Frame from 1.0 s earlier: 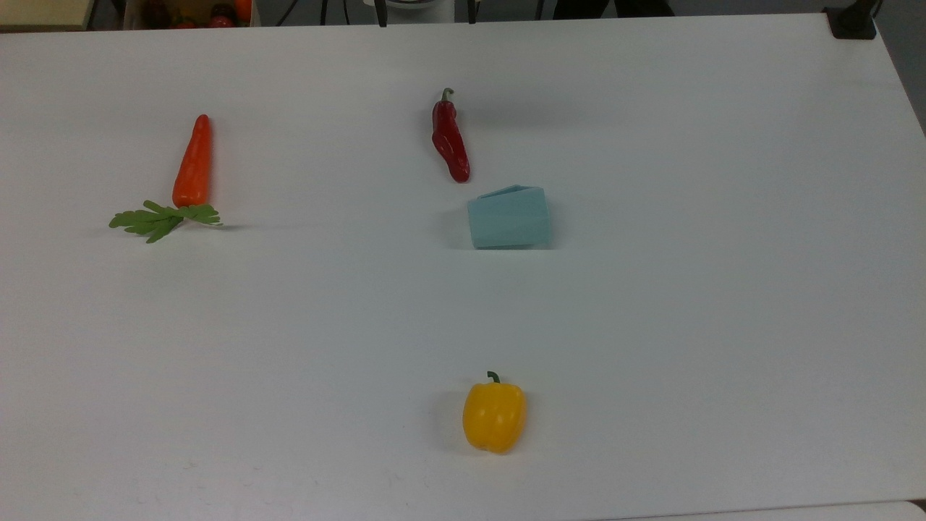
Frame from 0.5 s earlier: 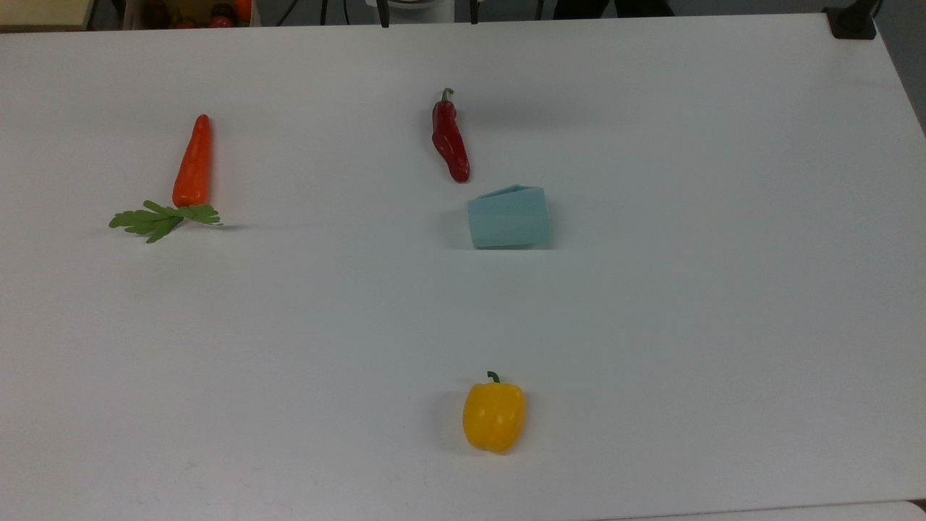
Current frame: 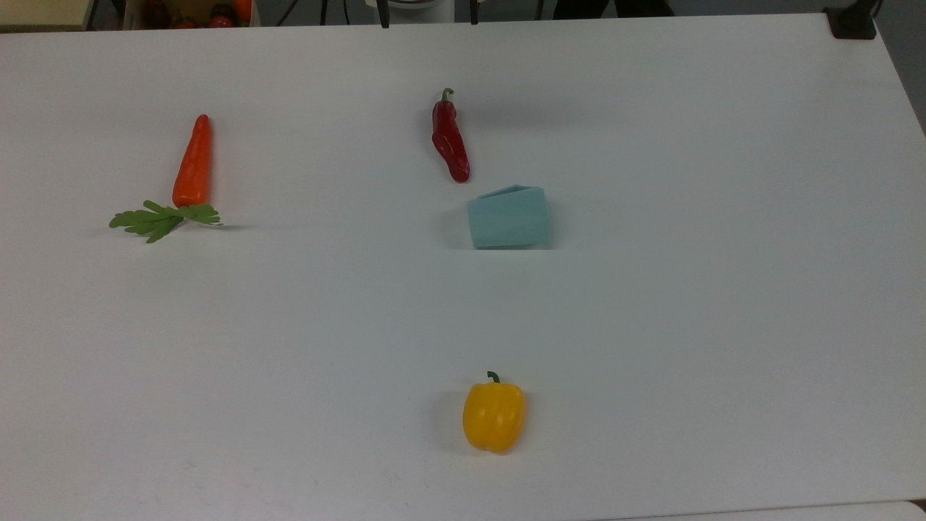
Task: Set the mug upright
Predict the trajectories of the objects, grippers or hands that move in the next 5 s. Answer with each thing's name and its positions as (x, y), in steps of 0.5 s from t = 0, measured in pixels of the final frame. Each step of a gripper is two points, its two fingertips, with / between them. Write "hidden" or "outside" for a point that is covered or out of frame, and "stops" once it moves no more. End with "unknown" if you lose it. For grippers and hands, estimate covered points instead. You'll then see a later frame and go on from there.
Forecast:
light blue hexagonal mug: (509, 219) (509, 219) (509, 219) (509, 219) (509, 219) (509, 219) (509, 219) (509, 219) (504, 218) (496, 217) (508, 184)
gripper: (392, 22)/(471, 20) (391, 22)/(471, 20) (379, 22)/(458, 21) (425, 26)/(504, 31) (495, 76)/(565, 97) (538, 155)/(598, 176) (537, 192)/(589, 214) (511, 197)/(558, 222) (473, 195)/(515, 217) (471, 201)/(484, 208) (485, 178)/(489, 180)

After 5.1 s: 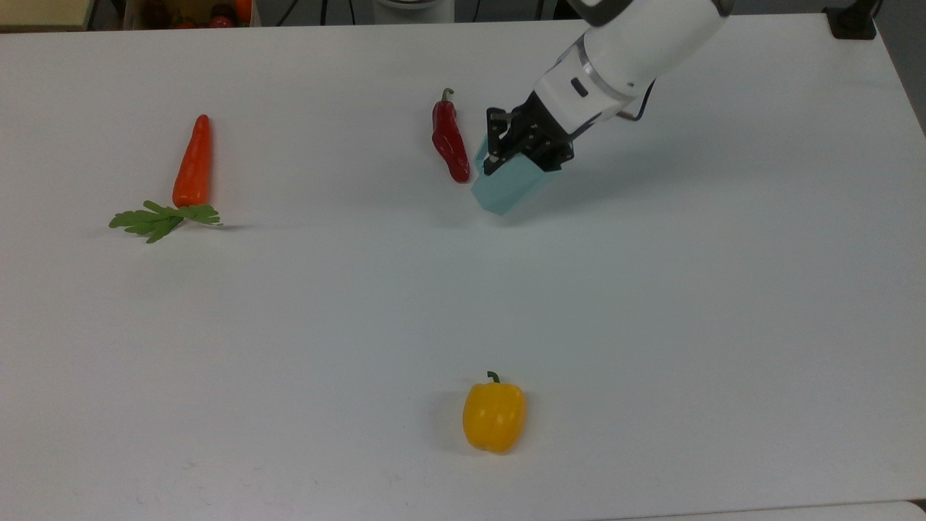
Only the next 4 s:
light blue hexagonal mug: (512, 174) (565, 153) (583, 183) (575, 202) stops
gripper: (492, 167)/(497, 169) (539, 150)/(545, 151) (553, 194)/(559, 195) (548, 206)/(554, 206) (532, 204)/(570, 207) (522, 191)/(586, 197) (493, 96)/(567, 102) outside outside

